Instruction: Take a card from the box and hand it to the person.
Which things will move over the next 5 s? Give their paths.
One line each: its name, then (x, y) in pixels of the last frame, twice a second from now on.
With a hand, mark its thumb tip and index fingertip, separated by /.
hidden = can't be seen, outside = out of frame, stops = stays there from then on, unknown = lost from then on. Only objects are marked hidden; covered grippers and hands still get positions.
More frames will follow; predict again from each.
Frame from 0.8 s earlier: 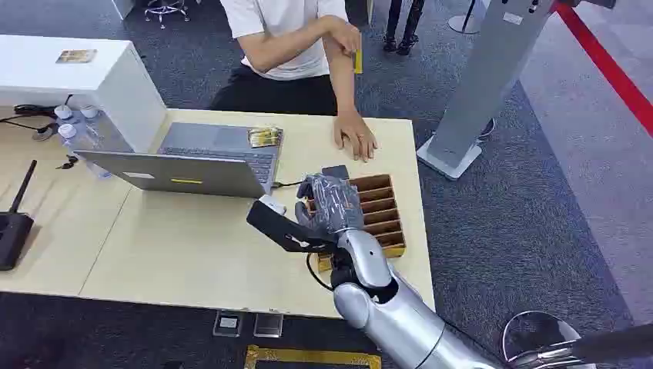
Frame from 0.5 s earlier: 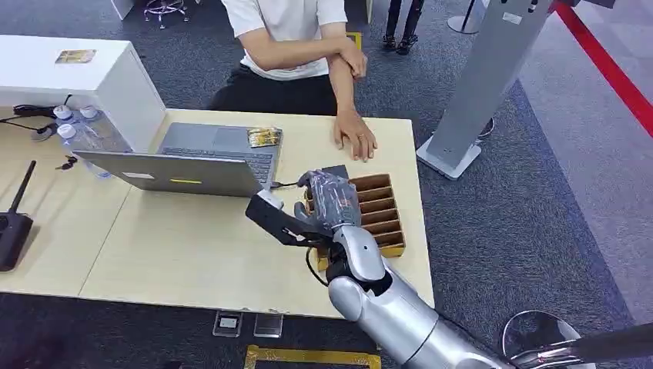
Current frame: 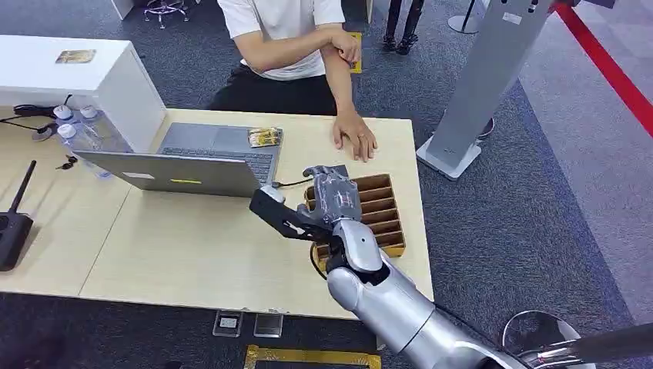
human hand on the left: (352, 43)/(357, 61) (347, 43)/(353, 58) (341, 39)/(353, 54) (338, 30)/(351, 40) (325, 55)/(344, 51) (252, 107)/(248, 116) (236, 117)/(227, 132) stops
robot hand: (303, 207)/(305, 173) (315, 206)/(318, 178) (330, 207)/(336, 180) (334, 208)/(340, 185) (331, 209)/(335, 189) (329, 210)/(332, 190) (327, 209)/(329, 184) (324, 209)/(329, 180) (322, 210)/(324, 192) (323, 209)/(323, 194) (324, 210)/(324, 203)

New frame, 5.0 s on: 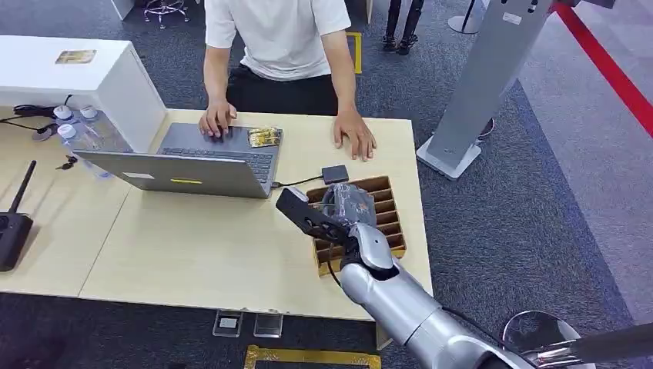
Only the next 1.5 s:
human hand on the right: (339, 148)/(354, 158) (339, 147)/(352, 156) (333, 135)/(337, 159) (327, 124)/(322, 161)
robot hand: (324, 210)/(324, 203) (324, 210)/(324, 203) (334, 195)/(333, 185) (344, 180)/(341, 166)

